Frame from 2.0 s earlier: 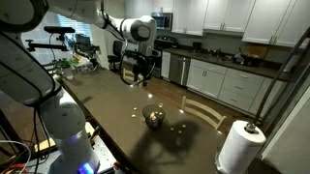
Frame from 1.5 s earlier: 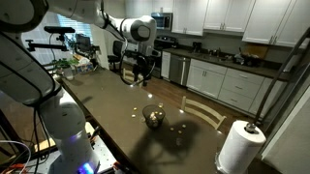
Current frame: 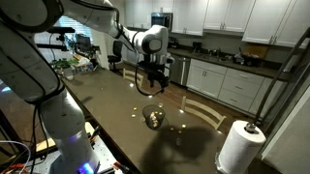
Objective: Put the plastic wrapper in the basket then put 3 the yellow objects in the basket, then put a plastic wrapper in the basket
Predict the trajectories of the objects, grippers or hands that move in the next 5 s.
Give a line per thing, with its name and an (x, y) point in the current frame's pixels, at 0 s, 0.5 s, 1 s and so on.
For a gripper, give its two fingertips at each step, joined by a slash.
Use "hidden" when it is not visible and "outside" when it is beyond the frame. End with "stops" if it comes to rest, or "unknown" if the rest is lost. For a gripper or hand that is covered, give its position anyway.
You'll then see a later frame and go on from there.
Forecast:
clear plastic wrapper: (179, 142) (179, 142) (179, 142) (179, 142) (179, 142) (179, 142) (179, 142) (179, 142) (179, 142) (178, 138) (174, 127)
gripper: (162, 93)/(153, 88) (168, 100)/(158, 95) (174, 114)/(164, 108) (177, 126)/(168, 118) (180, 132)/(171, 124) (179, 138)/(171, 130) (180, 144)/(171, 135) (179, 145)/(173, 139) (178, 143)/(176, 141) (180, 138)/(180, 138) (179, 126)/(179, 126)

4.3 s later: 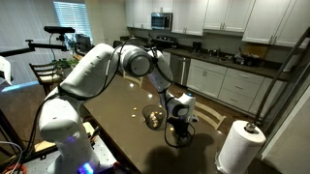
clear plastic wrapper: (180, 142) (176, 130) (172, 119) (167, 110) (159, 107) (157, 111) (155, 115) stops
gripper: (179, 140)/(179, 140) (180, 131)/(180, 131) (175, 118)/(175, 118) (167, 109)/(167, 109) (160, 106)/(159, 106) (155, 109)/(154, 109) (156, 109)/(151, 108) (154, 106)/(144, 104) (148, 105)/(138, 104) (145, 106)/(135, 105) (144, 107)/(134, 106)

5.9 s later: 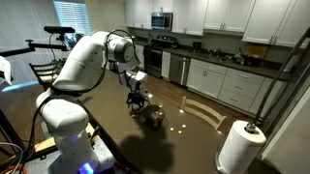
small pale yellow piece: (133, 116) (133, 116) (133, 116) (133, 116) (133, 116) (133, 116) (133, 114) (132, 110) (139, 102) (148, 96) (146, 99)
gripper: (138, 111)/(129, 108) (139, 114)/(130, 111) (139, 114)/(129, 111) (137, 115)/(128, 114) (137, 117)/(129, 117) (135, 117)/(132, 117) (134, 116)/(133, 116) (133, 111)/(133, 111) (140, 102)/(140, 102) (149, 97)/(149, 97) (145, 102)/(145, 102)

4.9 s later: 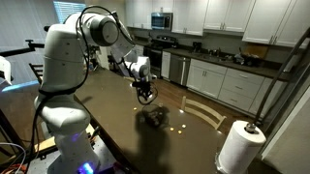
small pale yellow piece: (146, 99) (146, 102) (149, 122) stops
gripper: (146, 101)/(146, 100) (147, 104)/(145, 104) (149, 104)/(143, 103) (145, 100)/(136, 99) (138, 99)/(129, 98) (136, 103)/(126, 103) (135, 104)/(125, 104) (134, 106)/(124, 106) (137, 107)/(128, 108) stops

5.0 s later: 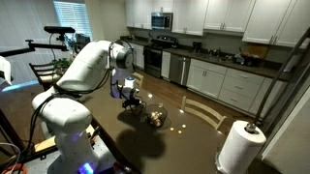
small yellow piece: (135, 109) (135, 109) (134, 109) (132, 109) (134, 108) (135, 104) (139, 99) (146, 94) (149, 96) (151, 104) (152, 113)
gripper: (135, 108)/(126, 110) (133, 108)/(128, 109) (132, 108)/(128, 109) (131, 108)/(130, 108) (134, 108)/(133, 108) (135, 104)/(134, 104) (140, 98)/(139, 98) (147, 95)/(146, 95) (150, 97)/(149, 97) (153, 101)/(152, 101) (151, 105)/(145, 104)

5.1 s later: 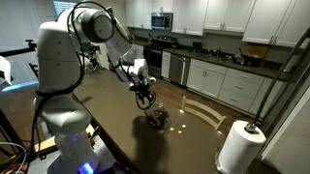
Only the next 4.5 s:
small yellow piece: (152, 115) (154, 125) stops
gripper: (150, 105)/(144, 104) (152, 105)/(143, 103) (154, 105)/(145, 103) (153, 105)/(146, 100) (161, 104)/(154, 99) (168, 108)/(161, 103) (172, 112)/(164, 106) (174, 114)/(166, 109) (180, 117)/(170, 113) (184, 124)/(174, 119)

